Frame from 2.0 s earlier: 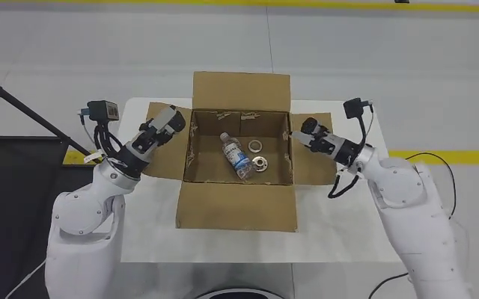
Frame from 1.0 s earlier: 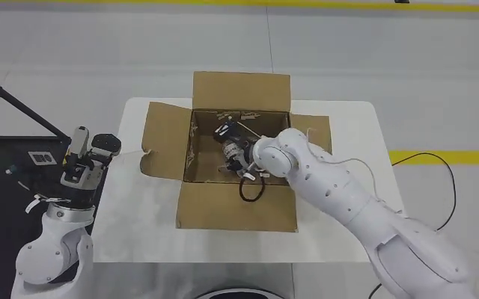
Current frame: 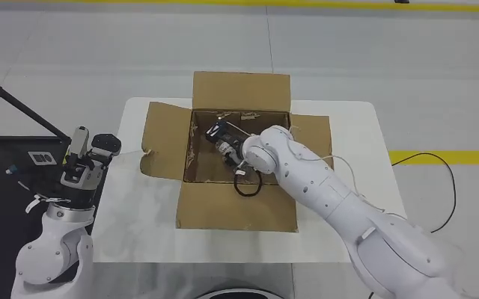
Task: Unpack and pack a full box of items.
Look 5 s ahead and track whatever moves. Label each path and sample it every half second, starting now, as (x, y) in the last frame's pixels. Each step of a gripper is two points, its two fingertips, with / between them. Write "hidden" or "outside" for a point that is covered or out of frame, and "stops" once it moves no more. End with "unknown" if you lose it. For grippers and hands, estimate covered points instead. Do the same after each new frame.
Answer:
clear plastic water bottle: (233, 156) (228, 138) (254, 126) (328, 122) (355, 152) (355, 162) (350, 162) (345, 162) (342, 161) hidden hidden
robot's right gripper: (222, 159)/(232, 149) (216, 144)/(226, 134) (244, 133)/(251, 119) (319, 116)/(333, 110) (349, 151)/(362, 152) (345, 160)/(357, 162) (342, 157)/(357, 159) (337, 156)/(363, 160) (334, 142)/(369, 142) (263, 144)/(298, 114) (241, 166)/(268, 137)

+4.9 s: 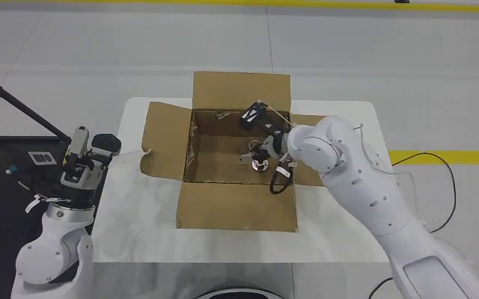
metal flange: (260, 164) (260, 164) (260, 164) (257, 161) (245, 146) (251, 128) (300, 127) (370, 147) (367, 156) stops
robot's right gripper: (240, 160)/(268, 131) (247, 170)/(269, 148) (251, 168)/(265, 155) (255, 167)/(263, 160) (247, 153)/(251, 148) (245, 128)/(248, 123) (312, 118)/(316, 113) (368, 145)/(375, 146) (365, 155)/(372, 157) (361, 154)/(370, 156) (353, 139)/(384, 145)

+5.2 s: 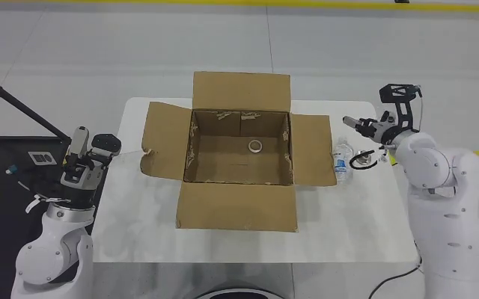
metal ring: (255, 146) (255, 146) hidden hidden hidden hidden hidden hidden hidden hidden (236, 139)
robot's right gripper: (342, 119)/(385, 119) (248, 144)/(284, 117) (232, 150)/(265, 122) (232, 144)/(276, 131) (237, 145)/(260, 141) (246, 146)/(265, 145) (251, 146)/(267, 147) (253, 145)/(269, 148) (251, 147)/(265, 149) (254, 150)/(255, 150) (235, 139)/(236, 139)

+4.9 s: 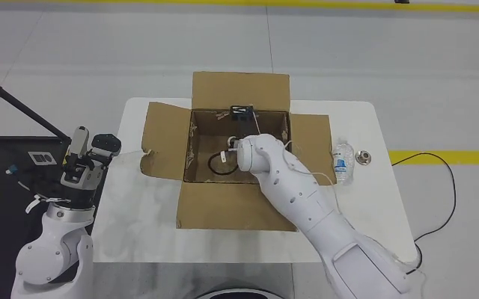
metal ring: (234, 143) (242, 122) (286, 140) (330, 157) (373, 175) hidden hidden (361, 186) stops
robot's left gripper: (111, 138)/(79, 130) (111, 138)/(79, 130) (111, 138)/(79, 130) (111, 138)/(79, 130) (111, 138)/(79, 130) (111, 138)/(79, 130) (111, 138)/(79, 130) (111, 138)/(79, 130) (123, 148)/(117, 132) (139, 166)/(152, 151) (148, 162)/(154, 154)
robot's right gripper: (238, 142)/(239, 142) (245, 119)/(246, 119) (275, 109)/(276, 109) (334, 137)/(335, 137) (382, 177)/(382, 177) (373, 184)/(373, 184) (362, 183)/(374, 191) (361, 160)/(391, 181) (320, 140)/(364, 150) (311, 144)/(351, 147) (311, 144)/(351, 147)

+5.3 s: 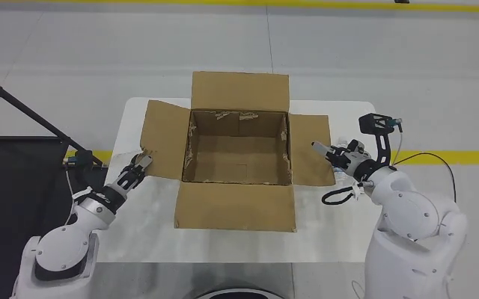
metal ring: (361, 186) (361, 186) (361, 186) (361, 186) (361, 186) (361, 186) (361, 186) (361, 186) (361, 186) (358, 166) (339, 147)
open cardboard box: (237, 151) (228, 150) stops
robot's left gripper: (149, 156)/(149, 156) (136, 156)/(137, 156) (131, 161)/(138, 149) (116, 159)/(114, 144) (108, 155)/(100, 142) stops
robot's right gripper: (311, 144)/(351, 147) (318, 146)/(362, 153) (321, 145)/(363, 151) (343, 158)/(387, 162) (356, 170)/(401, 175) (357, 178)/(402, 180) (364, 183)/(381, 182) (361, 185)/(378, 185) (360, 187)/(373, 186) (368, 183)/(368, 183) (349, 137)/(350, 137)

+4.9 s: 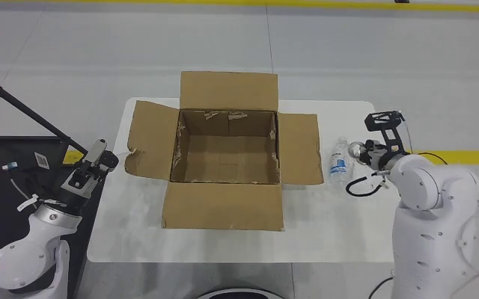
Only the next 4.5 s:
metal ring: (356, 149) (269, 137) (226, 154) (228, 156) stops
robot's right gripper: (361, 147)/(362, 147) (272, 132)/(272, 132) (229, 149)/(229, 148) (226, 158)/(235, 149) (228, 147)/(244, 131) (318, 134)/(363, 127) (355, 146)/(391, 153) (358, 151)/(384, 156) (357, 154)/(377, 158) (358, 154)/(373, 157)

